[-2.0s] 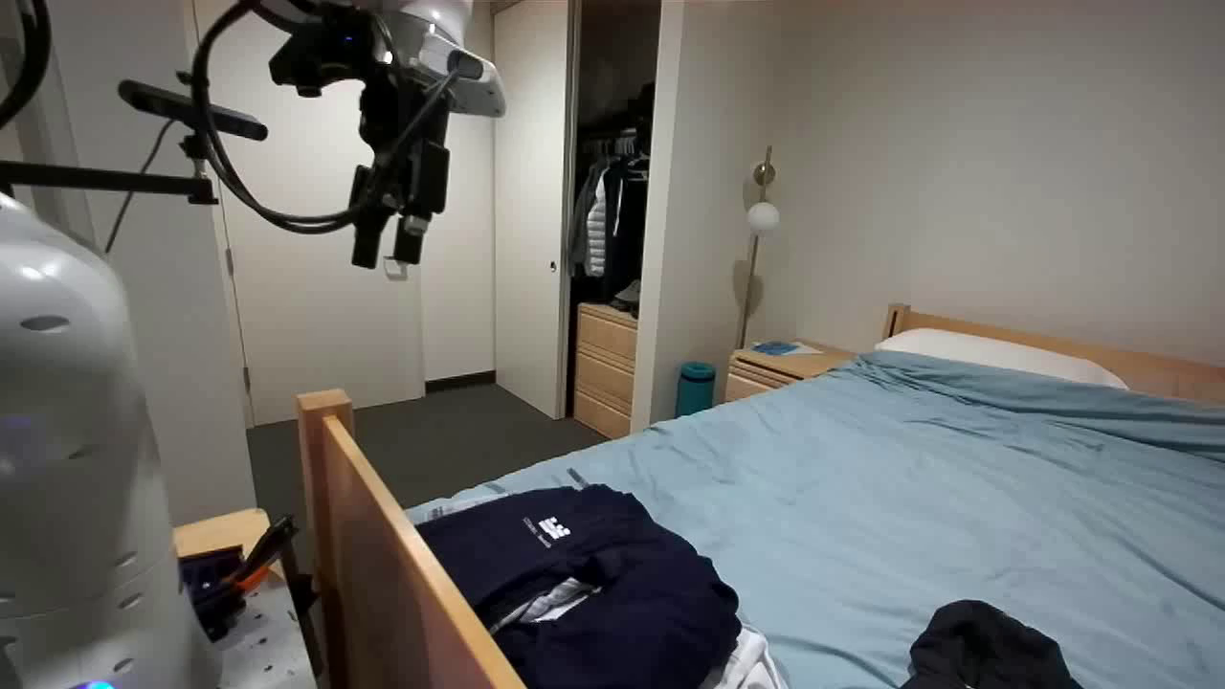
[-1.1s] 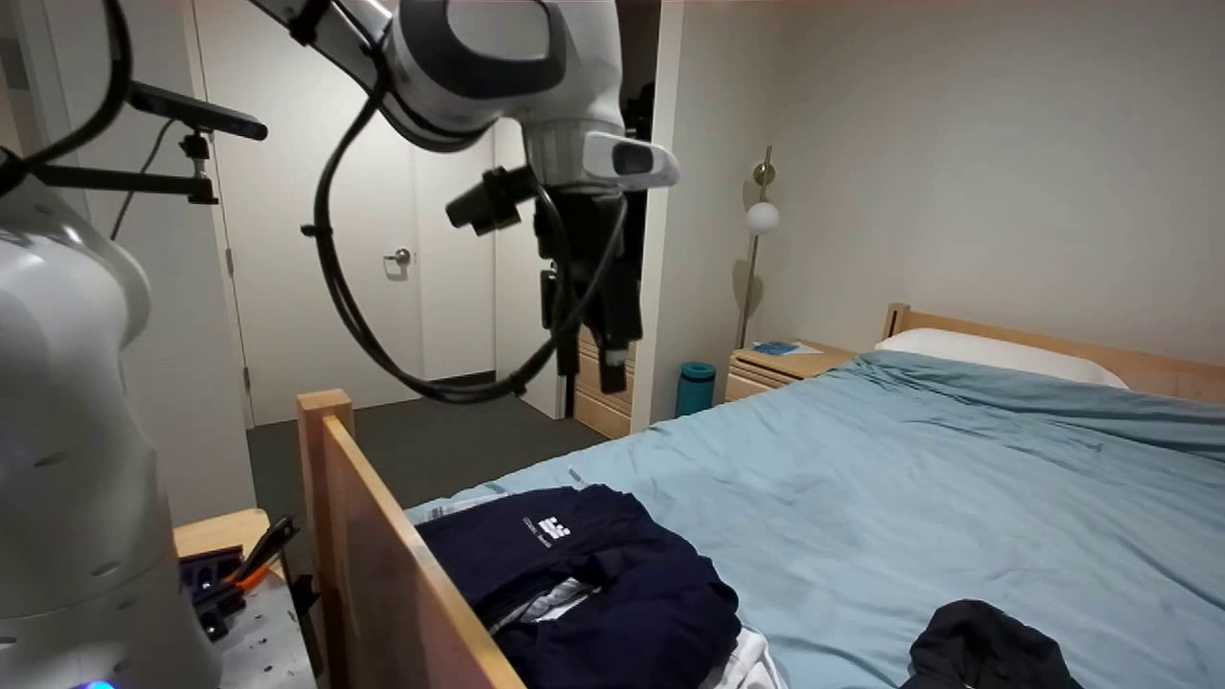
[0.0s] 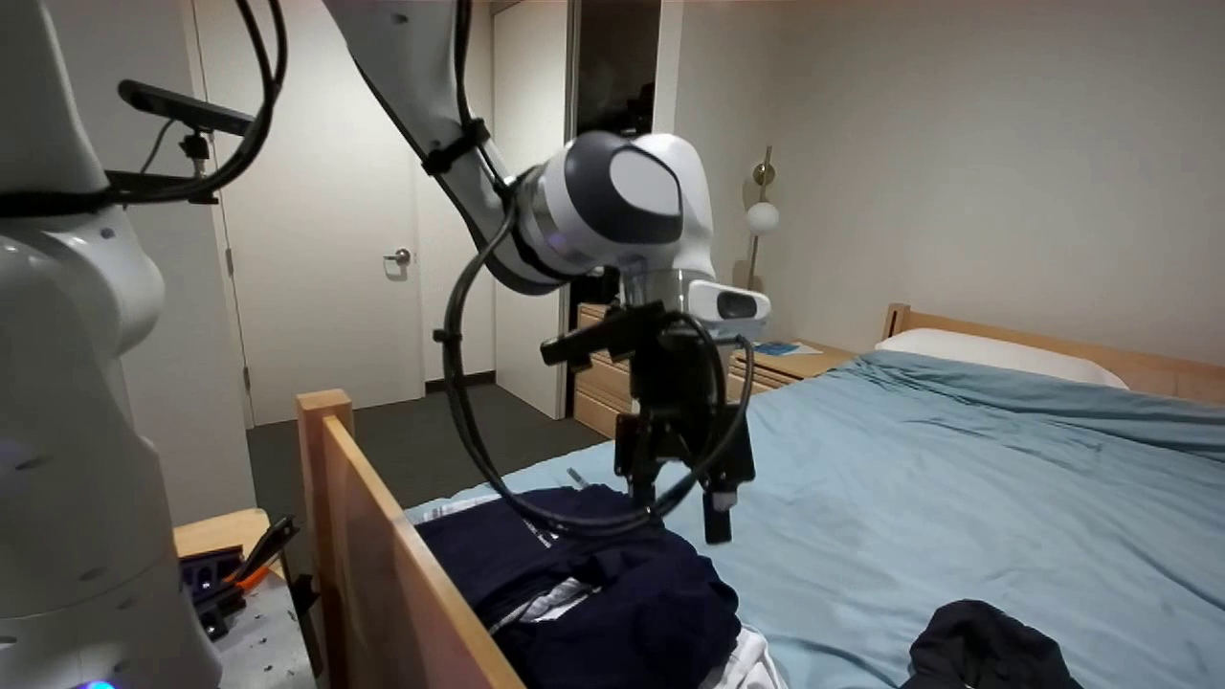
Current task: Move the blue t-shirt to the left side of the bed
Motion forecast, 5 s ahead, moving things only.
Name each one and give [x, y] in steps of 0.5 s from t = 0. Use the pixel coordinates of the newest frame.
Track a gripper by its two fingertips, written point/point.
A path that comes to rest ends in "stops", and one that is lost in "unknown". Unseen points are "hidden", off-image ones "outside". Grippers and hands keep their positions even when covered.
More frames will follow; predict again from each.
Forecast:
navy blue t-shirt: [624, 620] [624, 620] [624, 620] [624, 620] [624, 622] [625, 621] [626, 614] [673, 585] [771, 429] [714, 394] [676, 420]
gripper: [717, 539]/[650, 526] [732, 606]/[659, 582] [717, 620]/[651, 587] [728, 660]/[662, 616] [735, 659]/[667, 617] [694, 660]/[647, 619] [681, 644]/[663, 629] [731, 539]/[718, 535] [786, 371]/[774, 372] [720, 326]/[711, 327] [695, 386]/[687, 384]

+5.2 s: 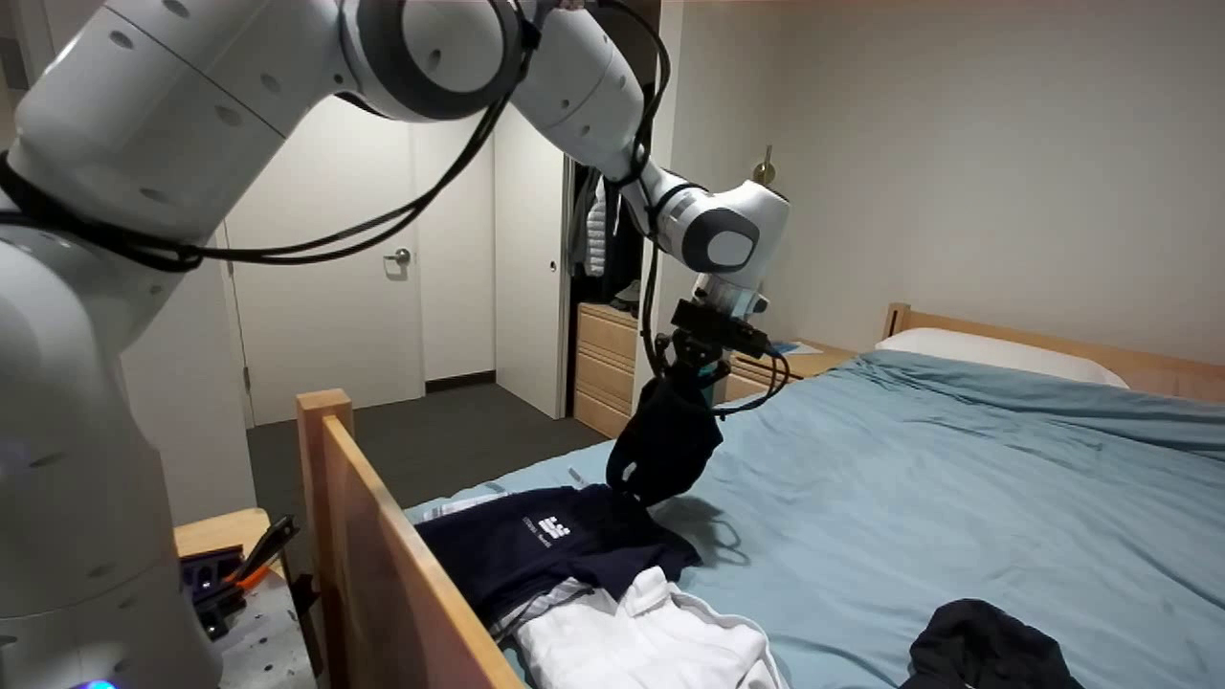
navy blue t-shirt: [664, 442] [635, 433] [647, 433] [646, 430] [662, 438] [678, 445] [679, 444] [657, 430] [635, 415] [631, 420] [647, 446]
gripper: [676, 401]/[667, 397] [643, 392]/[636, 387] [667, 397]/[660, 392] [676, 399]/[670, 393] [699, 422]/[693, 419] [707, 411]/[700, 408] [686, 400]/[679, 396] [654, 368]/[650, 362] [651, 368]/[647, 362] [663, 402]/[659, 396] [671, 411]/[662, 401]

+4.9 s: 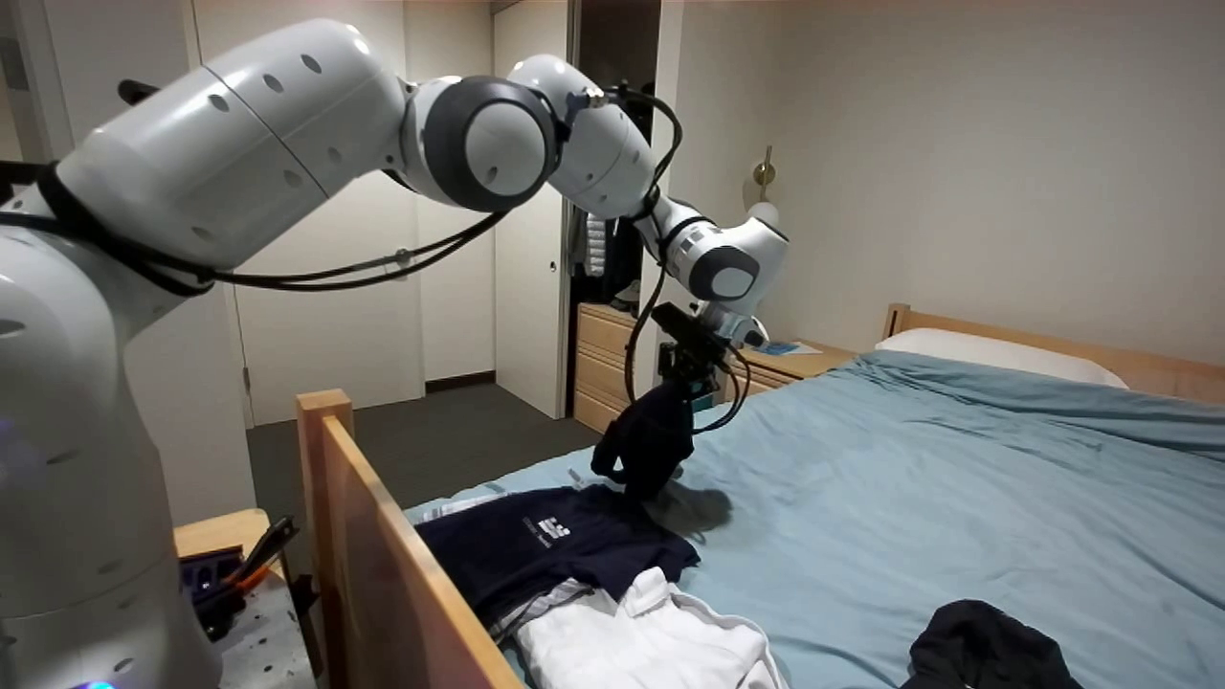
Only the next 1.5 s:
navy blue t-shirt: [645, 442] [656, 469] stops
gripper: [670, 409]/[663, 402] [688, 416]/[666, 394] [699, 414]/[669, 385] [751, 444]/[709, 417]

